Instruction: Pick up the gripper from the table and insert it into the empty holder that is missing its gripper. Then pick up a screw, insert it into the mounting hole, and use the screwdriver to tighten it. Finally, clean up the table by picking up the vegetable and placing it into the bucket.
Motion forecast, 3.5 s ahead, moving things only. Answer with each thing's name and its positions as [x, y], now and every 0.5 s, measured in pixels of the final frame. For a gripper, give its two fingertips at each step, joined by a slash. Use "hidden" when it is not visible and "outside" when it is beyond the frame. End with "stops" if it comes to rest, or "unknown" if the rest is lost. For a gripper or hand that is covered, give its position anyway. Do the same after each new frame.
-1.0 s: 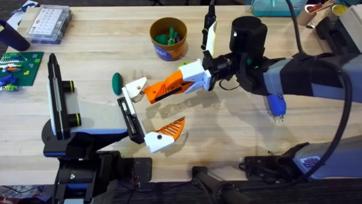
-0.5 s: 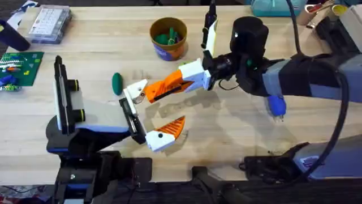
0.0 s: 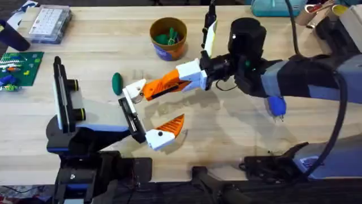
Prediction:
orange gripper finger: [160, 89] [157, 91] stops
right gripper: [150, 95]/[154, 99] [145, 97]/[149, 101] [140, 98]/[144, 102] [138, 98]/[142, 102] stops

